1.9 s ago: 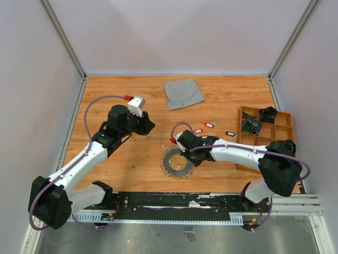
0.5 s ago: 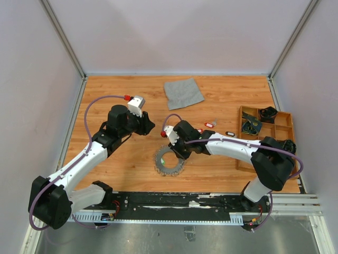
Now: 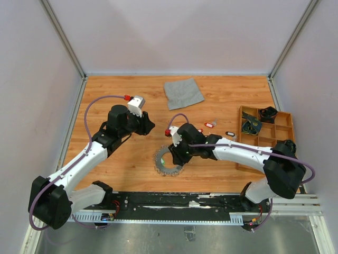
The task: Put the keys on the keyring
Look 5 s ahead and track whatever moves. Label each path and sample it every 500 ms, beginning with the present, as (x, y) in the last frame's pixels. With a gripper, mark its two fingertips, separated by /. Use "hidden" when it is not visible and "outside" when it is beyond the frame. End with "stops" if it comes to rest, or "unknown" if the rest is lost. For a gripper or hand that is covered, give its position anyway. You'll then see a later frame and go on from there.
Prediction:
large metal keyring disc with green tag: (170, 160) (170, 160) (169, 161) (168, 161) (169, 161) (169, 161) (169, 161) (171, 160) (175, 160) (179, 162) (179, 162)
robot's right gripper: (174, 163)/(176, 159) (174, 174)/(176, 171) (175, 175)/(176, 173) (173, 172)/(174, 171) (180, 171)/(180, 171) (170, 167)/(175, 162) (161, 170)/(168, 165) (168, 171)/(170, 169) (182, 172)/(182, 172) (191, 168)/(193, 166) (177, 168)/(179, 166)

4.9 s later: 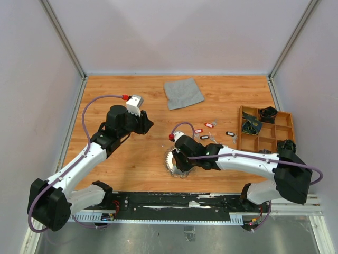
large metal keyring disc with green tag: (179, 162) (179, 162) (180, 162) (182, 161) (183, 158) (183, 156) stops
robot's right gripper: (178, 166)/(180, 165) (177, 170)/(178, 170) (182, 175)/(184, 175) (187, 171)/(188, 171) (186, 168)/(187, 165) (184, 163)/(187, 161) (184, 171)/(185, 170) (185, 170)/(187, 170) (185, 169)/(187, 169) stops

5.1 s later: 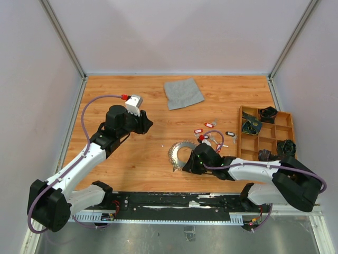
large metal keyring disc with green tag: (184, 155) (184, 154) (185, 153) (189, 151) (195, 150) (185, 139) (178, 139) (175, 139) (174, 142) stops
robot's left gripper: (147, 120)/(153, 122) (147, 120)/(153, 122) (147, 120)/(153, 122) (147, 119)/(152, 121) (150, 112)/(155, 115) (155, 108)/(160, 115) (156, 114)/(160, 126) (166, 120)/(168, 130) (173, 124)/(175, 130) (176, 127)/(176, 130) (178, 130)/(178, 130)
robot's right gripper: (183, 168)/(185, 169) (182, 168)/(184, 168) (187, 167)/(187, 167) (195, 155)/(195, 155) (201, 140)/(201, 140) (189, 130)/(189, 129) (184, 126)/(184, 126) (181, 126)/(181, 126) (179, 130)/(179, 129) stops

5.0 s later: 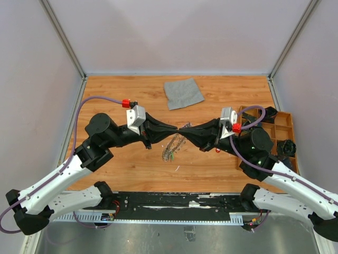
large metal keyring disc with green tag: (176, 142) (176, 143) (176, 147) (175, 149) (175, 149) (175, 149) (176, 149) (175, 148) (175, 149) (177, 149) (178, 148)
robot's left gripper: (178, 130)/(178, 130) (177, 133)/(177, 133) (176, 134)/(176, 134) (176, 137)/(176, 137) (176, 139)/(176, 139) (176, 139)/(176, 139) (176, 138)/(176, 138) (176, 137)/(176, 137) (176, 139)/(176, 139) (174, 138)/(174, 141) (171, 133)/(171, 138)
robot's right gripper: (178, 131)/(178, 130) (188, 134)/(190, 127) (184, 145)/(185, 139) (184, 143)/(184, 140) (182, 135)/(183, 132) (180, 141)/(181, 136) (178, 142)/(180, 135) (176, 145)/(177, 138) (176, 141)/(176, 140) (177, 140)/(177, 140) (180, 137)/(180, 137)

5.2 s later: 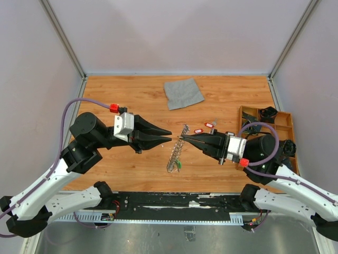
robot's left gripper: (171, 133)/(172, 138) (170, 133)/(170, 138) (169, 132)/(169, 136) (169, 128)/(170, 134) (176, 131)/(177, 138) (175, 129)/(176, 136) (175, 129)/(177, 137) (177, 132)/(178, 135) (178, 133)/(178, 133) (175, 131)/(175, 131) (175, 128)/(175, 128)
robot's right gripper: (181, 136)/(181, 136) (179, 146)/(179, 146) (177, 145)/(177, 145) (178, 143)/(178, 142) (179, 140)/(179, 139) (181, 138)/(181, 138) (181, 134)/(181, 134) (178, 134)/(178, 134) (178, 136)/(178, 134) (185, 136)/(187, 130) (200, 126)/(203, 119)

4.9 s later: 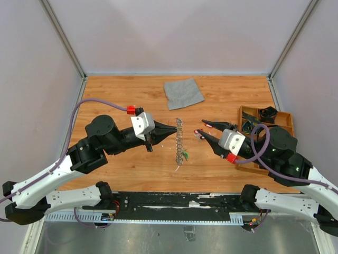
large metal keyring disc with green tag: (180, 142) (178, 149) (173, 158) (175, 153) (177, 150) (178, 152) (176, 151) (173, 148) (173, 149) stops
robot's left gripper: (177, 129)/(177, 129) (176, 137)/(176, 137) (173, 152)/(173, 152) (177, 145)/(177, 145) (177, 141)/(177, 141) (177, 143)/(177, 143) (174, 141)/(174, 141) stops
robot's right gripper: (196, 129)/(200, 121) (204, 126)/(208, 119) (202, 131)/(206, 125) (195, 134)/(198, 128) (208, 126)/(213, 124) (215, 133)/(222, 131) (214, 137)/(221, 140) (217, 140)/(223, 143) (217, 141)/(221, 144) (218, 142)/(220, 143) (219, 138)/(219, 138)

